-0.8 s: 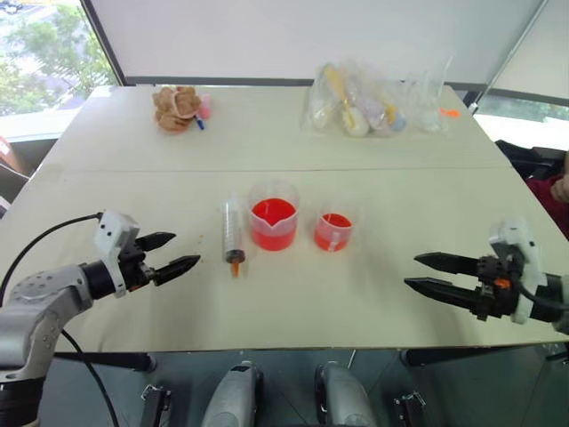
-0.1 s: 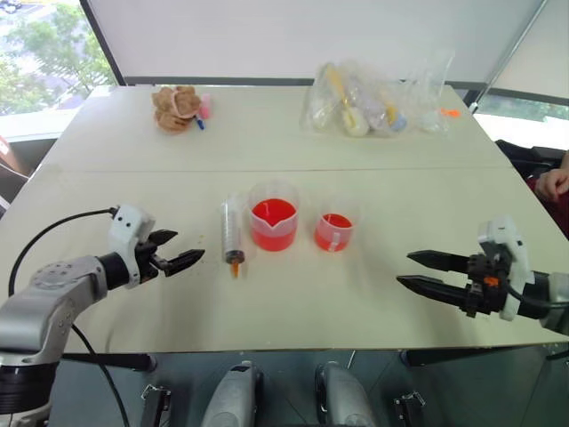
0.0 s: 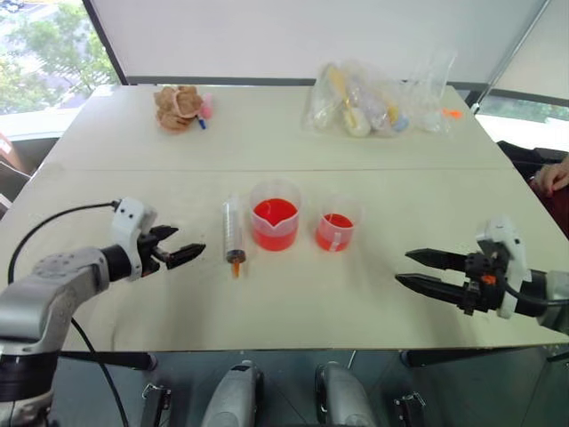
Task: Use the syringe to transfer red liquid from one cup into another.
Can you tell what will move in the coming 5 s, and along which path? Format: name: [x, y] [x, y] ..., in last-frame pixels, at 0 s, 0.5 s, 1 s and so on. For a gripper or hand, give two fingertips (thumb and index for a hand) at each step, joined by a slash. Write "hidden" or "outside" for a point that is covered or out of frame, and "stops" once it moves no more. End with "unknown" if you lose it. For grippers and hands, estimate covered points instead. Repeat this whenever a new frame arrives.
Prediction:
clear syringe with orange tip: [232, 234] [232, 234] [232, 234] [222, 235] [230, 166] [261, 124] [267, 133] [248, 127] [272, 119] [283, 140] [282, 162]
left gripper: [179, 229]/[206, 246] [205, 189]/[228, 211] [218, 204]/[243, 220] [222, 211]/[242, 221] [233, 141]/[251, 151] [262, 98]/[282, 113] [266, 107]/[288, 121] [245, 102]/[267, 114] [271, 92]/[294, 108] [283, 113]/[306, 131] [282, 137]/[304, 155]
right gripper: [405, 254]/[395, 277] [382, 211]/[372, 243] [377, 198]/[364, 234] [379, 197]/[365, 232] [384, 136]/[363, 172] [362, 73]/[337, 113] [344, 61]/[318, 101] [350, 57]/[322, 96] [346, 21]/[315, 67] [324, 32]/[297, 78] [294, 83]/[284, 105]
human hand on the right: [554, 189]/[548, 196] [540, 167]/[525, 171] [541, 165]/[528, 170] [545, 160]/[536, 164] outside outside outside outside outside outside outside

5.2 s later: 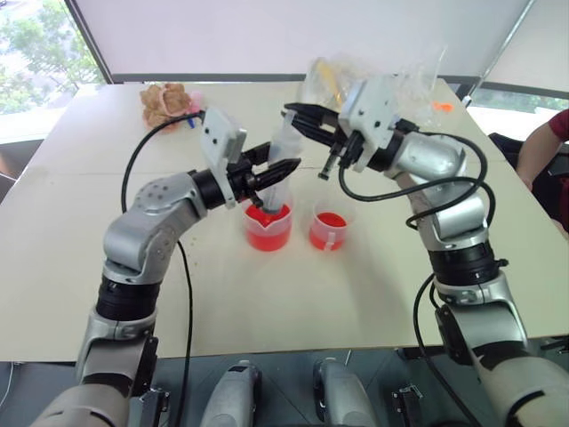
clear syringe with orange tip: [280, 166] [278, 163] [278, 161] [287, 132] [313, 98] [334, 127] [355, 157] [356, 164] [353, 165] [351, 167] [322, 102]
left gripper: [280, 142]/[301, 160] [276, 141]/[298, 159] [273, 146]/[294, 162] [282, 115]/[306, 130] [309, 78]/[336, 95] [330, 108]/[357, 126] [351, 137]/[378, 157] [352, 143]/[379, 162] [351, 141]/[377, 159] [350, 138]/[376, 155] [320, 63]/[345, 73]
right gripper: [284, 106]/[282, 113] [283, 100]/[280, 107] [310, 77]/[298, 98] [394, 45]/[362, 85] [442, 43]/[404, 78] [429, 49]/[393, 86] [416, 54]/[382, 94] [401, 67]/[373, 101] [390, 84]/[370, 110] [379, 101]/[367, 118] [413, 86]/[387, 116]

